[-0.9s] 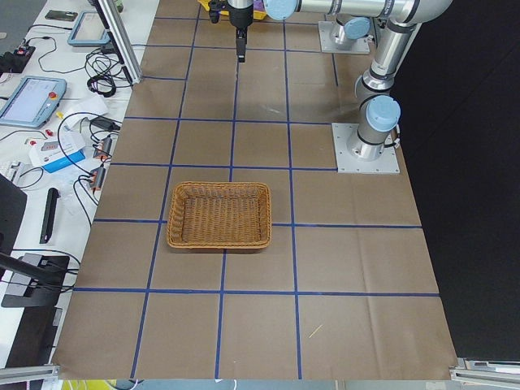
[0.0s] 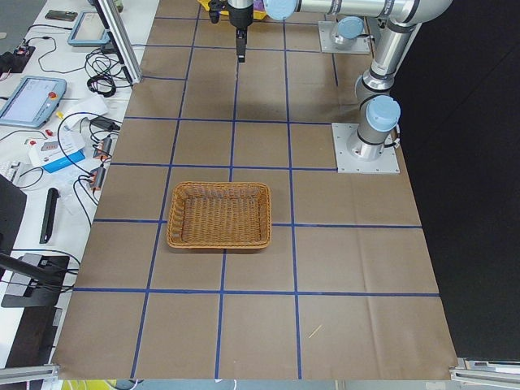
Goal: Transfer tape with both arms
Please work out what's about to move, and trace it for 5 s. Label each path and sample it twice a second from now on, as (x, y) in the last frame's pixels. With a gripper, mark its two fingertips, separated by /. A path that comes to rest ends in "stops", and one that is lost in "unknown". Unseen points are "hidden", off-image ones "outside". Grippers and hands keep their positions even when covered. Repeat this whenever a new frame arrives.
left gripper: (241, 63)/(241, 57) (241, 63)/(241, 57) (241, 63)/(241, 57) (241, 63)/(241, 57) (241, 63)/(241, 57) (241, 63)/(241, 57) (241, 63)/(241, 57) (241, 63)/(241, 57) (241, 63)/(241, 57) (242, 64)/(242, 58) (246, 76)/(246, 70)

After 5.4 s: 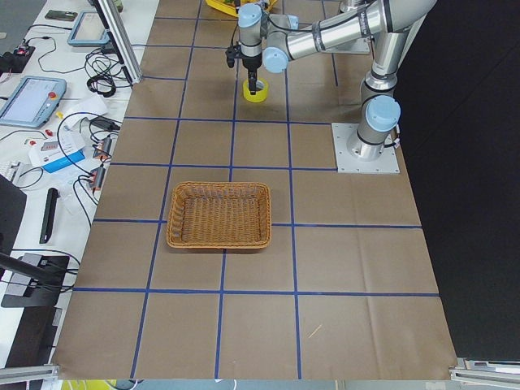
yellow tape roll: (255, 89) (255, 89) (254, 89) (251, 90) (241, 109) (234, 141) (233, 189) (232, 207) (231, 212) (231, 217) (231, 217)
left gripper: (253, 94)/(253, 86) (256, 99)/(256, 91) (254, 97)/(254, 92) (251, 99)/(251, 95) (239, 119)/(239, 115) (230, 152)/(231, 147) (227, 202)/(229, 197) (228, 186)/(230, 181) (231, 144)/(232, 138) (234, 102)/(234, 96) (243, 60)/(243, 54)

